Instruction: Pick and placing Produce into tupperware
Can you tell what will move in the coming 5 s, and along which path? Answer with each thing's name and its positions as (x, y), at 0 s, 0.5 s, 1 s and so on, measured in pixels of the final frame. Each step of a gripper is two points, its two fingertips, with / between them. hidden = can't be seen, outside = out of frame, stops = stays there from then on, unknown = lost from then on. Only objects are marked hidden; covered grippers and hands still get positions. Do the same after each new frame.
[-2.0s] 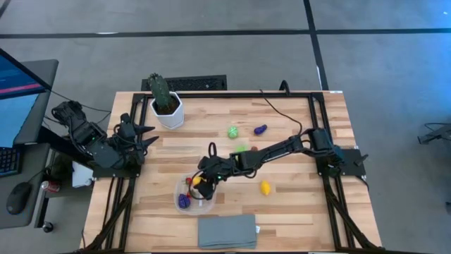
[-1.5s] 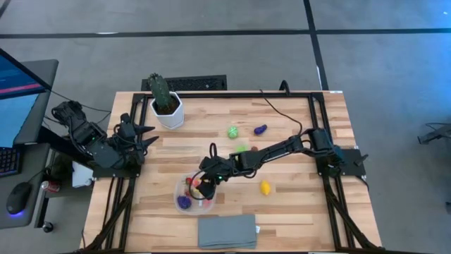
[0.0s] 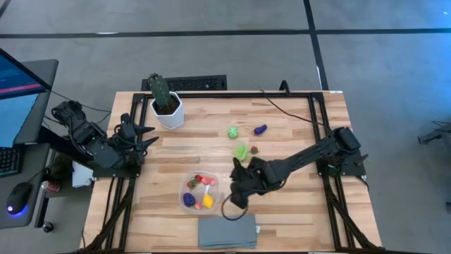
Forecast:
robot's right gripper: (235, 189)/(242, 177) (261, 185)/(273, 178) (264, 184)/(277, 180) (259, 189)/(272, 186) (260, 190)/(273, 186) (259, 190)/(271, 187) stops

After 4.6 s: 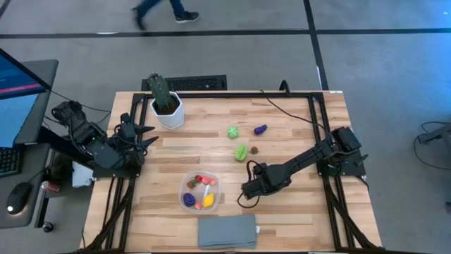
yellow toy lemon: hidden hidden hidden hidden hidden (227, 178) (215, 179) (205, 188) (199, 191) stops
robot's right gripper: (258, 189)/(268, 186) (257, 189)/(268, 186) (252, 189)/(263, 186) (252, 189)/(262, 186) (243, 183)/(253, 179) (224, 182)/(231, 176) (214, 183)/(221, 178) (199, 193)/(205, 187) (196, 196)/(202, 190) stops

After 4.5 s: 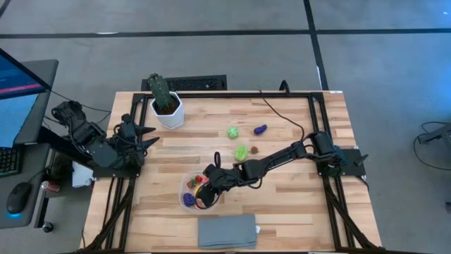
robot's right gripper: (197, 196)/(203, 190) (196, 197)/(203, 190) (194, 198)/(201, 188) (197, 186)/(204, 177) (208, 164)/(217, 155) (221, 135)/(232, 128) (230, 131)/(236, 119) (240, 131)/(237, 117) (235, 139)/(230, 126) stops

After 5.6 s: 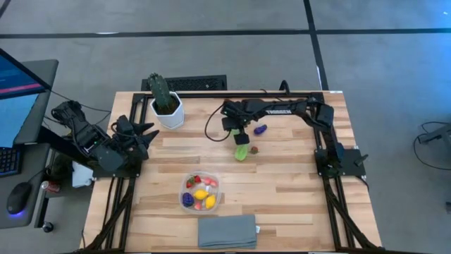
green toy watermelon: (235, 131) (237, 131) (236, 131) (237, 131) (237, 131) (237, 131) (236, 131) (235, 130) (233, 129) (230, 130) (221, 143)
robot's right gripper: (236, 137)/(233, 122) (239, 136)/(237, 120) (238, 137)/(235, 122) (238, 138)/(236, 124) (238, 137)/(236, 125) (238, 137)/(237, 125) (238, 137)/(237, 125) (238, 136)/(237, 126) (238, 136)/(237, 126) (231, 136)/(230, 126) (226, 148)/(223, 139)

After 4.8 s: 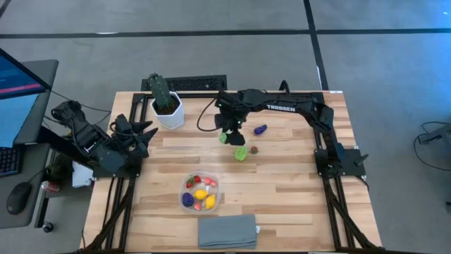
green toy watermelon: (224, 138) (216, 155) (206, 168) (201, 173) (198, 177) (202, 183) (203, 184) (202, 185) (202, 187) (202, 194) (200, 195)
robot's left gripper: (153, 122)/(158, 128) (153, 122)/(158, 128) (152, 121)/(157, 128) (152, 121)/(157, 128) (152, 122)/(157, 129) (154, 126)/(158, 132) (154, 127)/(159, 133) (156, 132)/(159, 139) stops
robot's right gripper: (227, 143)/(224, 134) (220, 160)/(217, 150) (207, 174)/(204, 163) (200, 179)/(198, 168) (200, 183)/(199, 170) (204, 191)/(206, 179) (202, 191)/(207, 180) (200, 191)/(206, 180) (200, 191)/(208, 182) (198, 200)/(206, 191) (198, 199)/(205, 190)

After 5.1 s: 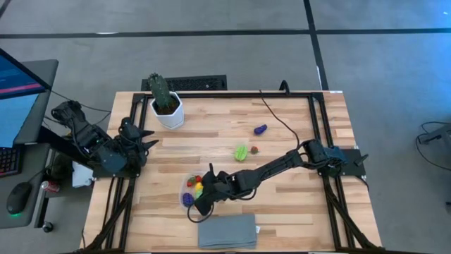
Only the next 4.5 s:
robot's right gripper: (198, 199)/(205, 190) (198, 201)/(205, 191) (196, 201)/(206, 189) (198, 196)/(206, 184) (221, 178)/(231, 166) (232, 155)/(245, 149) (232, 142)/(247, 141) (236, 142)/(250, 142) (236, 151)/(250, 151) (235, 152)/(249, 153)

